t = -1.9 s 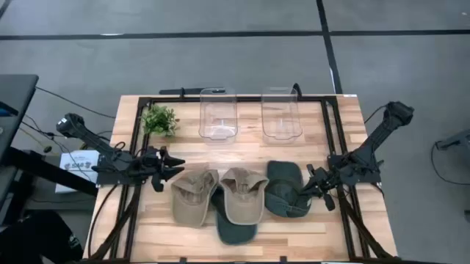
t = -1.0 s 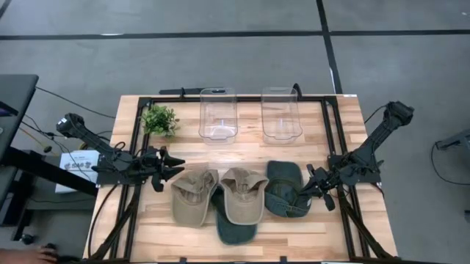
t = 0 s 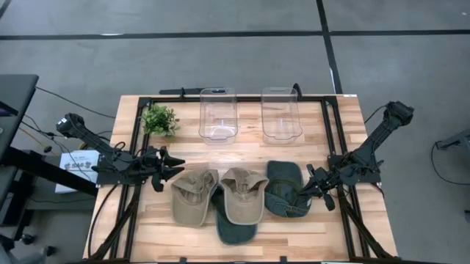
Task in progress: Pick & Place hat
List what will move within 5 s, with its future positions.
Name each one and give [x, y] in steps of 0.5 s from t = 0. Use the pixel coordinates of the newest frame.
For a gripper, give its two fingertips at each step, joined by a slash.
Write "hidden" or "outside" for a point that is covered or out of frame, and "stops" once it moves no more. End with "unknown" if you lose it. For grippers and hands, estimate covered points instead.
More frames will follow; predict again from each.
robot's right gripper: [298, 194]/[298, 194] [298, 194]/[298, 194] [298, 194]/[298, 194] [298, 194]/[298, 194] [298, 194]/[298, 194] [298, 194]/[298, 194] [297, 191]/[297, 191] [293, 175]/[293, 175] [301, 193]/[301, 193] [294, 203]/[294, 203] [294, 205]/[293, 204]

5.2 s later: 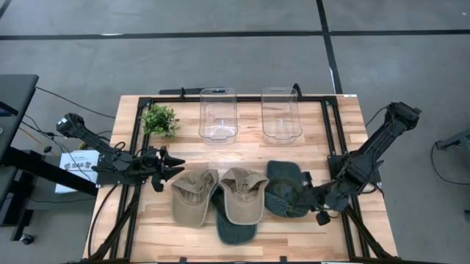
dark green cap: [286, 190] [286, 190] [286, 189] [285, 189] [286, 193] [286, 193] [280, 182] [278, 182] [280, 200] [278, 218] [268, 218]
robot's left gripper: [185, 162]/[185, 168] [185, 162]/[185, 168] [185, 162]/[185, 168] [185, 162]/[185, 168] [185, 162]/[185, 168] [184, 157]/[184, 164] [186, 159]/[186, 165] [221, 171]/[221, 179] [253, 188]/[251, 198] [253, 192]/[251, 201] [252, 193]/[251, 203]
robot's right gripper: [295, 207]/[293, 201] [297, 216]/[292, 202] [297, 214]/[295, 210] [292, 206]/[292, 206] [290, 195]/[290, 195] [284, 179]/[284, 179] [281, 168]/[281, 168] [282, 171]/[282, 171] [282, 191]/[282, 191] [277, 207]/[277, 207] [266, 207]/[266, 207]

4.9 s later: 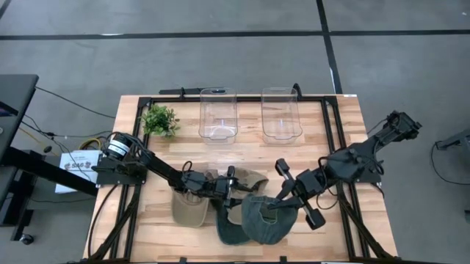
dark green cap: [269, 219] [266, 214] [263, 205] [265, 205] [267, 205] [268, 204] [266, 204] [266, 209] stops
robot's left gripper: [252, 193]/[251, 202] [252, 197]/[250, 206] [249, 207]/[249, 207] [246, 215]/[246, 216] stops
robot's right gripper: [268, 210]/[268, 210] [261, 199]/[261, 199] [261, 199]/[261, 199] [261, 200]/[258, 191] [284, 203]/[277, 189] [277, 146]/[278, 145] [264, 155]/[264, 155] [260, 184]/[260, 184] [266, 173]/[266, 173] [253, 183]/[253, 183] [258, 180]/[258, 179]

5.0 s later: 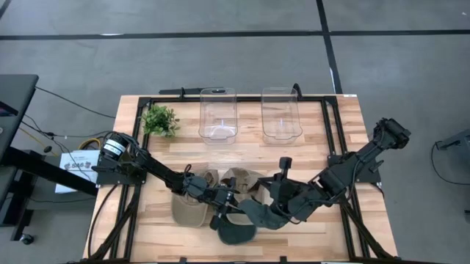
robot's right gripper: [258, 180]/[258, 179] [256, 178]/[259, 167] [264, 168]/[267, 155] [279, 160]/[282, 148] [294, 201]/[290, 190] [287, 217]/[282, 206] [289, 209]/[284, 198] [293, 217]/[288, 205] [290, 220]/[284, 209] [285, 224]/[280, 212] [281, 222]/[276, 212]

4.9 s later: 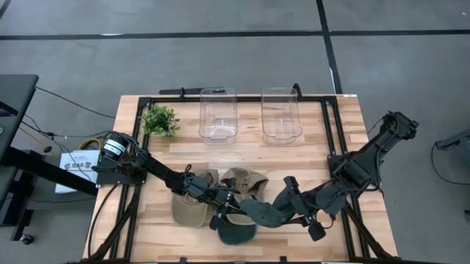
dark green cap: [269, 209] [269, 209] [269, 210] [272, 216] [269, 206] [272, 172] [276, 145] [280, 118] [281, 103] stops
robot's right gripper: [281, 224]/[277, 213] [280, 218]/[279, 218] [280, 219]/[280, 218] [280, 218]/[280, 218] [278, 203]/[278, 203] [280, 167]/[280, 167] [285, 135]/[285, 135] [284, 108]/[284, 108] [282, 95]/[282, 95] stops

